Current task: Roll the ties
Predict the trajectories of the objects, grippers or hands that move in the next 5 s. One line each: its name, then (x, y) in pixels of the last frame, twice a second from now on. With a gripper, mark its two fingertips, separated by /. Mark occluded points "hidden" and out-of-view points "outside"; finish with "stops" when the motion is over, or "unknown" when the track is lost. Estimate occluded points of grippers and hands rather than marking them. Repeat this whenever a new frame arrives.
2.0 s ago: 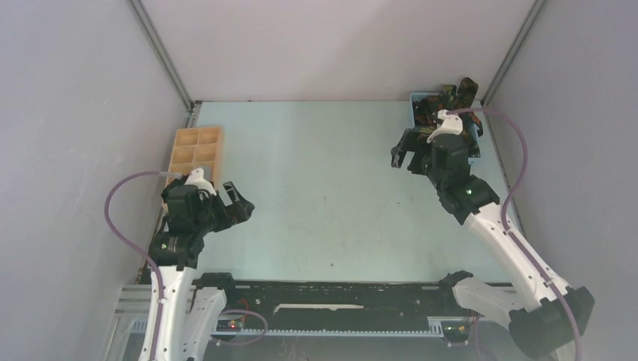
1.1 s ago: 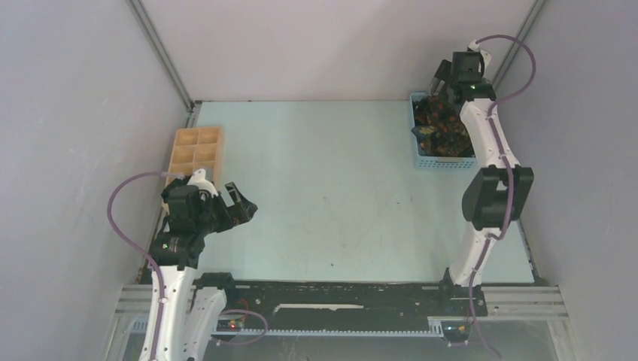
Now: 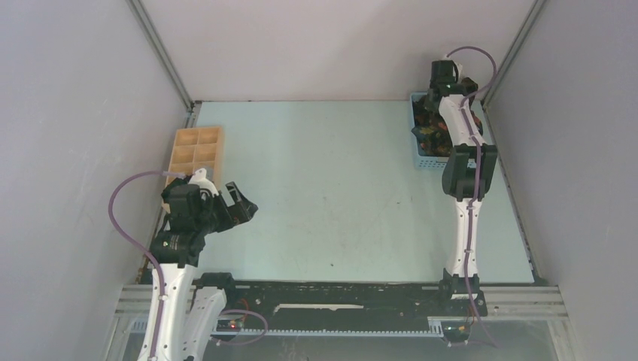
dark tie with orange flowers: (435, 112) (429, 85) (375, 90) (380, 150) (419, 177) (390, 210) (322, 213) (318, 213) (318, 212) (318, 211) (329, 206)
robot's left gripper: (231, 216)/(256, 207) (231, 215)/(255, 206) (231, 215)/(255, 206) (231, 216)/(256, 206) (234, 218)/(258, 209) (234, 218)/(258, 209) (234, 218)/(258, 208) (241, 214)/(264, 205) (269, 216)/(287, 207) (289, 197)/(302, 191) (323, 182)/(340, 178)
robot's right gripper: (434, 108)/(436, 108) (438, 53)/(440, 53) (380, 47)/(382, 47) (398, 110)/(399, 110) (435, 149)/(436, 149) (382, 199)/(383, 200) (295, 168)/(317, 181) (363, 167)/(382, 172) (362, 214)/(373, 215) (333, 250)/(338, 249) (310, 243)/(314, 242)

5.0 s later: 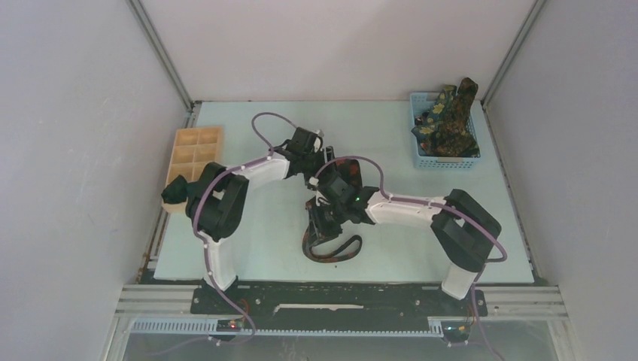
dark tie with orange flowers: (329, 206) (329, 205) (330, 202) (330, 202) (330, 204) (325, 206) (319, 208) (317, 208) (316, 205) (317, 202) (347, 198)
robot's left gripper: (324, 182)/(340, 178) (265, 158)/(293, 152) (282, 217)/(309, 217) (302, 239)/(324, 239) (313, 246)/(313, 246) (307, 253)/(307, 253) (302, 255)/(302, 255) (300, 255)/(300, 255) (299, 256)/(299, 256) (299, 254)/(299, 254) (315, 241)/(315, 241)
robot's right gripper: (308, 244)/(312, 243) (345, 204)/(371, 200) (378, 196)/(404, 200) (376, 196)/(402, 201) (359, 197)/(382, 202) (327, 202)/(347, 207) (316, 194)/(331, 199) (318, 193)/(331, 198) (316, 182)/(326, 185) (323, 180)/(323, 180) (366, 164)/(366, 164)

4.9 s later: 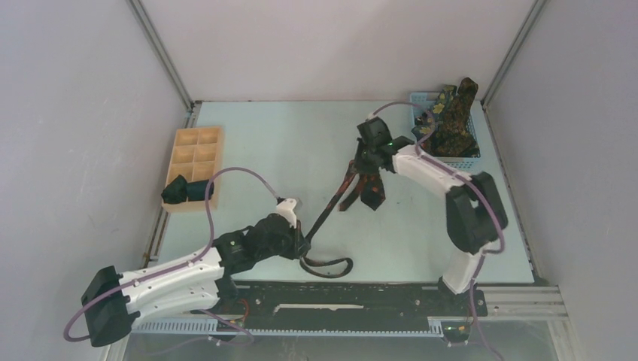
dark tie with orange flowers: (345, 198) (354, 193) (353, 192) (353, 191) (354, 190) (353, 186) (342, 186) stops
robot's left gripper: (309, 246)/(309, 246) (307, 233)/(310, 232) (275, 238)/(300, 237) (297, 257)/(324, 266) (314, 263)/(325, 267) (305, 237)/(305, 237) (277, 244)/(277, 244) (261, 243)/(273, 228) (261, 222)/(284, 211) (293, 194)/(318, 201) (313, 197)/(318, 200)
robot's right gripper: (356, 170)/(356, 170) (372, 166)/(372, 166) (374, 158)/(374, 158) (368, 159)/(379, 159) (374, 161)/(387, 161) (378, 174)/(391, 175) (370, 182)/(382, 182) (371, 195)/(383, 195) (370, 196)/(382, 196) (384, 196)/(396, 198) (385, 198)/(397, 199)

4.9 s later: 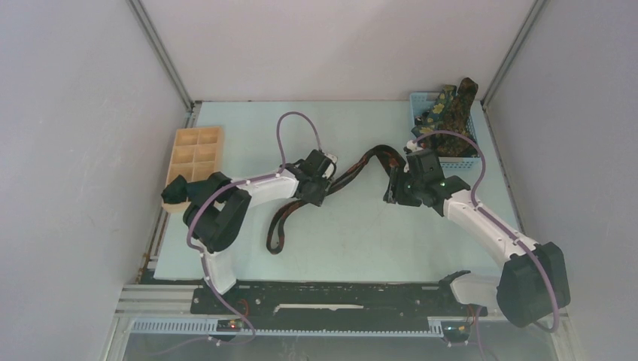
dark tie with orange flowers: (337, 186) (340, 193) (332, 188) (329, 184) (329, 182) (328, 183) (325, 185) (323, 187) stops
robot's left gripper: (309, 196)/(320, 201) (336, 211)/(336, 211) (321, 195)/(321, 195) (317, 190)/(317, 190) (316, 189)/(316, 189) (316, 190)/(316, 190) (316, 190)/(316, 190) (315, 190)/(315, 190) (315, 193)/(315, 193) (313, 199)/(313, 199) (312, 200)/(312, 200)
robot's right gripper: (385, 198)/(397, 199) (383, 198)/(395, 200) (356, 179)/(366, 180) (339, 146)/(346, 147) (339, 137)/(345, 139) (351, 153)/(357, 153) (345, 161)/(351, 162) (339, 148)/(344, 149) (343, 147)/(348, 148) (363, 141)/(368, 143) (386, 136)/(392, 138)

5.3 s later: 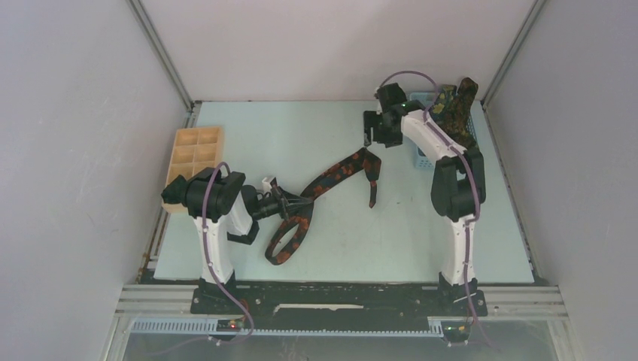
robot's left gripper: (312, 199)/(312, 199) (312, 197)/(312, 197) (312, 197)/(312, 197) (312, 198)/(312, 198) (309, 209)/(309, 188) (274, 192)/(291, 176) (269, 220)/(295, 216) (272, 234)/(297, 236) (274, 236)/(299, 237) (261, 238)/(284, 235) (250, 245)/(271, 238)
robot's right gripper: (367, 146)/(386, 146) (361, 173)/(378, 168) (383, 158)/(383, 158) (388, 121)/(405, 121) (373, 134)/(392, 134) (369, 168)/(387, 167) (358, 186)/(369, 185) (372, 194)/(385, 193) (379, 195)/(379, 195) (383, 146)/(383, 146) (383, 130)/(396, 129)

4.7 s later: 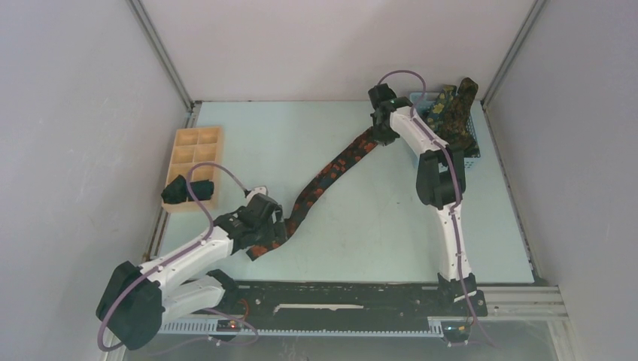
dark tie with orange flowers: (322, 182) (322, 182) (326, 186) (334, 193) (338, 198) (335, 199) stops
robot's left gripper: (260, 238)/(283, 234) (246, 243)/(267, 234) (253, 234)/(273, 225) (280, 240)/(302, 240) (284, 240)/(307, 241) (269, 236)/(294, 234) (238, 229)/(260, 216) (229, 245)/(243, 230) (232, 241)/(239, 233) (232, 249)/(241, 239) (235, 242)/(240, 237)
robot's right gripper: (386, 144)/(386, 143) (371, 131)/(383, 130) (318, 158)/(326, 157) (335, 166)/(342, 167) (351, 173)/(356, 174) (344, 170)/(349, 171) (334, 171)/(340, 171) (326, 194)/(332, 193) (324, 196)/(330, 195) (324, 199)/(330, 198) (321, 209)/(326, 208)

